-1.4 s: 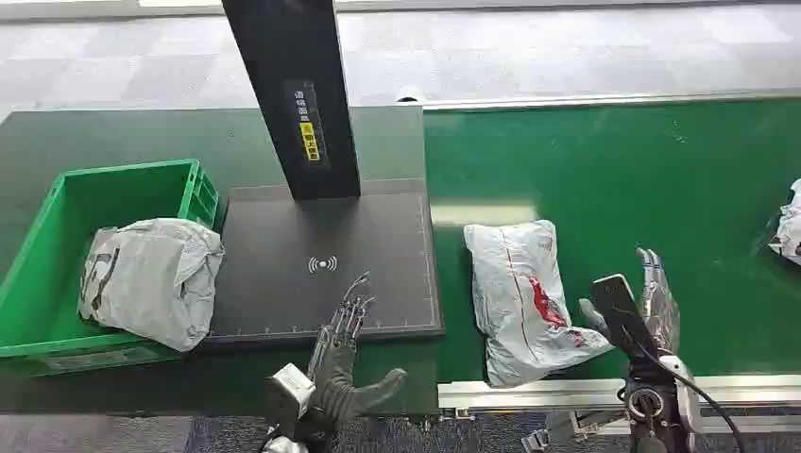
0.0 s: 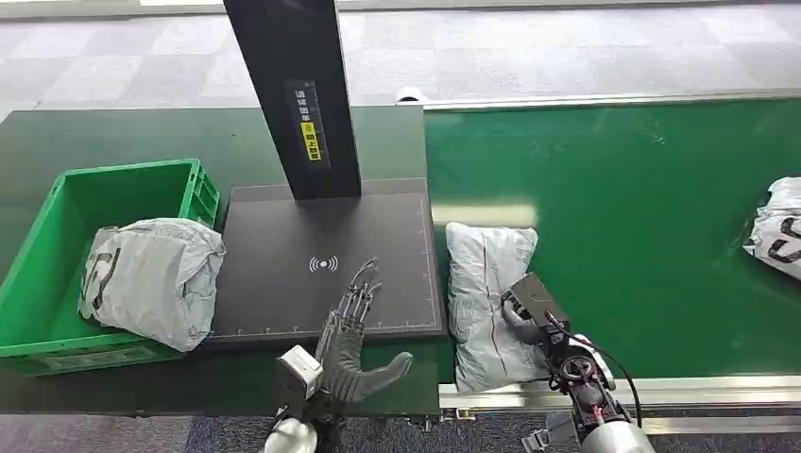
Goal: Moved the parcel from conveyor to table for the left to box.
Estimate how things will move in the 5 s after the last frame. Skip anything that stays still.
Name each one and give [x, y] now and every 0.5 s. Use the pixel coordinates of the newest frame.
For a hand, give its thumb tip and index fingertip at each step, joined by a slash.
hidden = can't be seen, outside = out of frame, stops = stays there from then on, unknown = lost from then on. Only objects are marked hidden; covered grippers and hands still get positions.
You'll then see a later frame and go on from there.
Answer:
white parcel with red print: [497, 304] [527, 291] [541, 280] [496, 273] [417, 273] [410, 294] [403, 315] [403, 315] [403, 313] [398, 311] [392, 308]
white parcel with black lettering: [778, 229] [775, 231] [770, 233] [766, 235] [763, 238] [759, 240] [755, 241] [751, 246] [749, 250] [745, 254] [741, 259]
left robot hand: [408, 357]/[376, 259] [400, 354]/[365, 260] [383, 347]/[343, 256] [342, 321]/[288, 238] [294, 284]/[225, 214] [290, 276]/[221, 209] [285, 269]/[218, 204] [406, 342]/[373, 244] [440, 371]/[443, 281] [417, 346]/[423, 264] [387, 310]/[388, 235]
right robot hand: [506, 304]/[523, 293] [541, 270]/[548, 256] [570, 239]/[569, 226] [534, 216]/[527, 207] [432, 205]/[428, 188] [410, 218]/[426, 166] [388, 231]/[424, 144] [452, 236]/[531, 113] [524, 263]/[654, 119] [537, 276]/[678, 128] [536, 285]/[677, 136]

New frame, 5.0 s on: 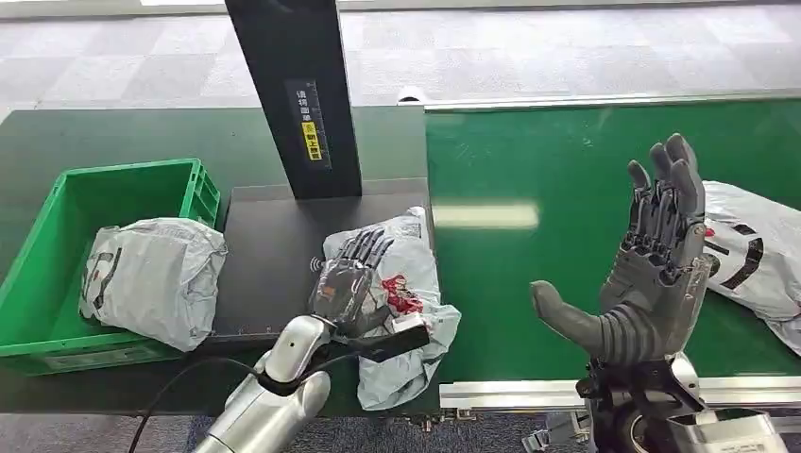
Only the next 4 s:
white parcel with red print: [392, 308] [389, 303] [386, 296] [365, 282] [284, 219] [202, 156] [144, 135] [124, 168] [106, 188]
white parcel with black lettering: [741, 259] [738, 264] [733, 268] [727, 272] [720, 272] [714, 273] [707, 273] [700, 272] [693, 270]
left robot hand: [387, 310]/[388, 235] [383, 306]/[386, 236] [379, 297]/[382, 247] [355, 270]/[349, 248] [260, 207]/[246, 187] [165, 143]/[144, 127] [103, 119]/[77, 106] [84, 149]/[53, 133] [58, 171]/[14, 144]
right robot hand: [536, 285]/[677, 136] [536, 285]/[679, 136] [539, 283]/[684, 134] [547, 275]/[700, 127] [556, 274]/[712, 129] [564, 272]/[724, 131] [565, 270]/[722, 132] [558, 263]/[702, 126] [553, 251]/[686, 114]

